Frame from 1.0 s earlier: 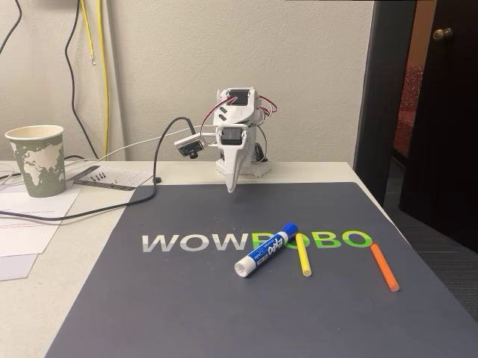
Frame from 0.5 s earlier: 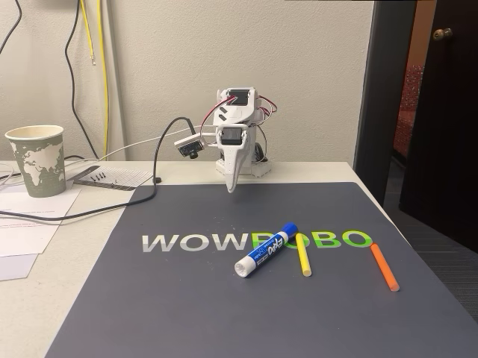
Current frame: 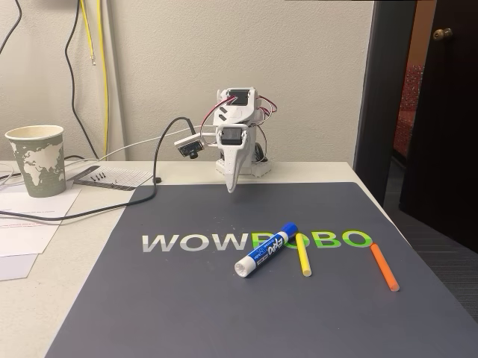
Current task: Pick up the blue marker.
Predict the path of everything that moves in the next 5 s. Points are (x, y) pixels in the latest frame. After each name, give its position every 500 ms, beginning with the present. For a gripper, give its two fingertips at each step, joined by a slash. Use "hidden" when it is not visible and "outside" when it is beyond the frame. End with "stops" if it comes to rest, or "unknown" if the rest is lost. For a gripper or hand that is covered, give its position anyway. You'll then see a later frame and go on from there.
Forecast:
blue Expo marker: (267, 250) (267, 250) (267, 250) (267, 250) (267, 250) (267, 250) (267, 250) (263, 233) (253, 190) (244, 148) (238, 122)
gripper: (230, 193)/(230, 193) (213, 169)/(213, 168) (221, 138)/(221, 138) (259, 192)/(260, 192) (258, 234)/(286, 235) (254, 242)/(288, 243) (251, 251)/(285, 252) (247, 256)/(266, 257) (247, 256)/(255, 256) (246, 186)/(252, 185) (219, 110)/(219, 105)

